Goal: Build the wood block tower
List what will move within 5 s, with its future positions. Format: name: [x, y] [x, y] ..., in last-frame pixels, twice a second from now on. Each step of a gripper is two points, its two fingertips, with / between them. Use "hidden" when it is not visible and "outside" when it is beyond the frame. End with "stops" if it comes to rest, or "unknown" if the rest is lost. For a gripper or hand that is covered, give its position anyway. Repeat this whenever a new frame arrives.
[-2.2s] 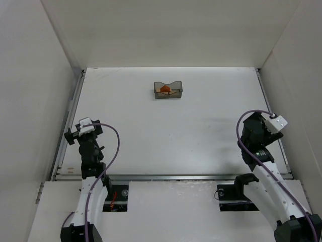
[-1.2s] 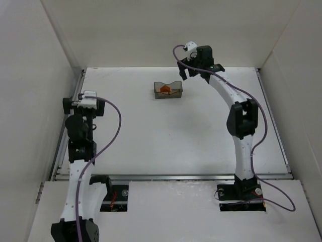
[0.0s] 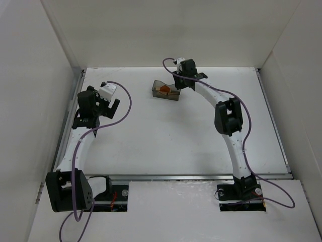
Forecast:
translucent gray plastic bin: [166, 91] [166, 94] [183, 94] [182, 98] [181, 102] [181, 106] [180, 106] [180, 106] hidden [190, 98] [185, 102]
orange triangular block: [165, 89] [165, 91] hidden hidden hidden [176, 102] hidden [171, 117] stops
long light wood block: [164, 90] [164, 93] hidden hidden hidden hidden hidden [171, 112] stops
short brown wood block: [162, 93] [162, 95] hidden hidden hidden hidden hidden [173, 104] hidden [164, 106] [164, 106]
short brown wood block: [173, 94] [173, 98] hidden hidden hidden [185, 109] [185, 110] [185, 110] hidden [185, 119] [184, 121]
robot's left gripper: [95, 98]/[113, 107] [94, 98]/[112, 107] [93, 101]/[112, 110] [93, 103]/[112, 112] [94, 105]/[113, 114] [101, 101]/[118, 112] [101, 97]/[118, 108] [102, 101]/[116, 110] [101, 102]/[115, 110] [101, 103]/[115, 112] [102, 105]/[117, 114]
robot's right gripper: [176, 86]/[180, 85] [179, 92]/[181, 91] [197, 94]/[199, 93] [190, 106]/[192, 106] [173, 108]/[188, 103] [180, 105]/[194, 98] [179, 106]/[186, 102] [181, 103]/[189, 99] [181, 98]/[189, 95] [186, 98]/[195, 96] [183, 99]/[190, 100]

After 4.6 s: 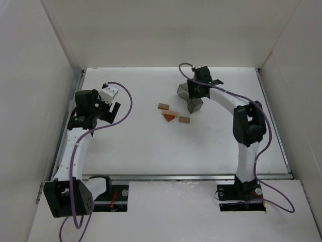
translucent gray plastic bin: [190, 98] [184, 102] [182, 104] [185, 102] [193, 93] [201, 82] stops
robot's left gripper: [101, 104]/[116, 112] [102, 105]/[117, 114] [103, 106]/[118, 115] [103, 106]/[118, 115] [103, 107]/[119, 117] [104, 106]/[121, 115] [107, 106]/[123, 113] [93, 105]/[113, 107] [94, 105]/[114, 108] [101, 106]/[119, 112] [103, 106]/[119, 113]
robot's right gripper: [188, 97]/[197, 96] [184, 100]/[192, 102] [190, 93]/[201, 93] [193, 108]/[196, 108] [203, 93]/[203, 93] [204, 87]/[215, 85] [169, 100]/[178, 94] [165, 114]/[173, 107] [165, 116]/[169, 113] [165, 116]/[168, 113] [162, 111]/[166, 108]

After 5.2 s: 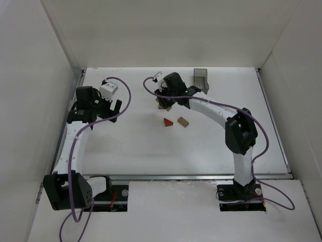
long light wood block: [164, 104] [163, 116] [163, 129] [163, 135] hidden hidden [163, 134] stops
robot's left gripper: [102, 105]/[119, 113] [107, 94]/[121, 108] [114, 108]/[127, 119] [114, 108]/[129, 120] [116, 110]/[130, 122] [115, 110]/[129, 122] [114, 108]/[129, 120] [111, 106]/[127, 114] [110, 106]/[127, 114] [110, 106]/[127, 114] [114, 108]/[128, 118]
robot's right gripper: [160, 104]/[164, 101] [163, 115]/[166, 112] [160, 136]/[163, 132] [159, 139]/[164, 130] [164, 141]/[171, 130] [166, 138]/[173, 128] [166, 137]/[173, 126] [159, 96]/[169, 90] [160, 110]/[170, 103] [162, 110]/[167, 107] [162, 111]/[166, 109]

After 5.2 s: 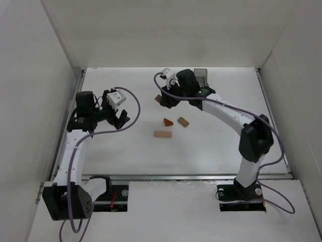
short brown wood block: [160, 100] [150, 105] [145, 107] [143, 109] [144, 110] [140, 112] [146, 118] [151, 120] [153, 122] [153, 122] hidden
robot's left gripper: [119, 105]/[130, 118] [137, 99]/[141, 114] [142, 101]/[145, 114] [142, 104]/[144, 113] [142, 106]/[143, 112] [136, 105]/[138, 110] [146, 111]/[147, 116] [150, 113]/[152, 118] [153, 117]/[154, 121] [154, 117]/[156, 125] [154, 118]/[157, 127]
robot's right gripper: [160, 104]/[164, 100] [149, 111]/[151, 106] [146, 112]/[148, 106] [144, 114]/[146, 108] [145, 115]/[146, 109] [152, 111]/[161, 100] [181, 103]/[195, 102] [182, 113]/[194, 112] [182, 118]/[193, 117] [180, 119]/[193, 117] [176, 124]/[187, 119]

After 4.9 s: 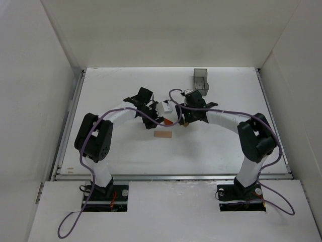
orange triangular block: [168, 122] [168, 122] [169, 121] [171, 119] stops
robot's left gripper: [154, 119]/[156, 127] [152, 113]/[155, 122] [143, 112]/[147, 120] [141, 112]/[146, 120] [144, 112]/[147, 123] [152, 114]/[151, 125] [156, 117]/[155, 127] [156, 119]/[155, 124] [155, 115]/[155, 120] [158, 126]/[159, 131] [159, 126]/[159, 131]
robot's right gripper: [179, 122]/[191, 118] [168, 126]/[179, 119] [166, 124]/[176, 117] [167, 120]/[177, 113] [172, 114]/[182, 109] [178, 112]/[190, 107] [178, 113]/[190, 108] [178, 115]/[190, 110] [179, 115]/[190, 110] [179, 116]/[191, 111] [180, 119]/[192, 114]

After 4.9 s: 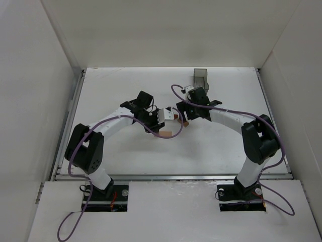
short brown wood block: hidden [158, 132] hidden hidden hidden hidden [140, 127] [138, 128] [139, 128] [147, 129] [156, 127]
robot's left gripper: [158, 126]/[159, 131] [159, 126]/[159, 132] [157, 128]/[157, 133] [157, 128]/[157, 133] [157, 128]/[157, 133] [150, 123]/[151, 128] [138, 124]/[140, 128] [137, 124]/[139, 128] [137, 123]/[139, 128] [148, 122]/[149, 127] [159, 122]/[159, 128]
robot's right gripper: [180, 119]/[192, 114] [180, 119]/[192, 114] [180, 119]/[192, 114] [180, 119]/[192, 114] [180, 119]/[191, 114] [174, 135]/[185, 128] [172, 139]/[183, 132] [170, 139]/[182, 131] [170, 138]/[181, 130] [176, 123]/[189, 116] [185, 120]/[197, 115]

